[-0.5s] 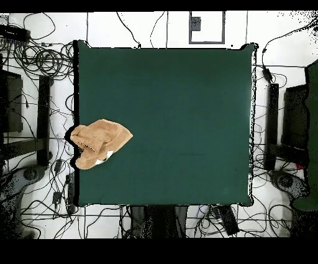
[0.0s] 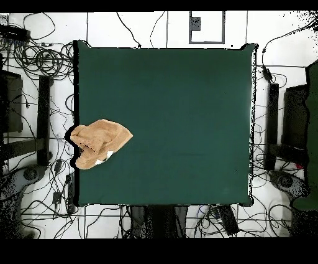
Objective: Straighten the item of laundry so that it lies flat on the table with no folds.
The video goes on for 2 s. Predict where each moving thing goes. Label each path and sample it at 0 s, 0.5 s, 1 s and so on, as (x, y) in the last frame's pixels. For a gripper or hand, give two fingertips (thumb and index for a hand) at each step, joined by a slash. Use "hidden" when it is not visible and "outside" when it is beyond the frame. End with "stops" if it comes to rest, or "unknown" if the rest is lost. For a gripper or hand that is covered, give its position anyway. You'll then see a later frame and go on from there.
right five-fingered robot hand: outside outside (240, 232)/(244, 217) (227, 226)/(228, 210) (220, 224)/(216, 210)
gripper: outside (273, 254)/(283, 260) (247, 209)/(257, 212) (239, 214)/(247, 218) (229, 209)/(236, 214)

